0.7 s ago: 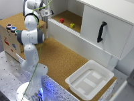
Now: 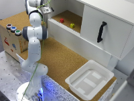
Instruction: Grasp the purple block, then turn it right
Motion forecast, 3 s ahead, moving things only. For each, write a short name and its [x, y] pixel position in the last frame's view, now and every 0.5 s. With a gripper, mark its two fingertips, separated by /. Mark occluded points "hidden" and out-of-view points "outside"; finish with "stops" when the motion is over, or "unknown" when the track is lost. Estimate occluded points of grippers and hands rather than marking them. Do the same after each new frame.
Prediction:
gripper: [41, 17]/[35, 19] [41, 19]/[35, 20] [40, 20]/[34, 21] [39, 21]/[35, 22] [38, 20]/[36, 20] [39, 16]/[37, 17] [38, 18]/[35, 18]

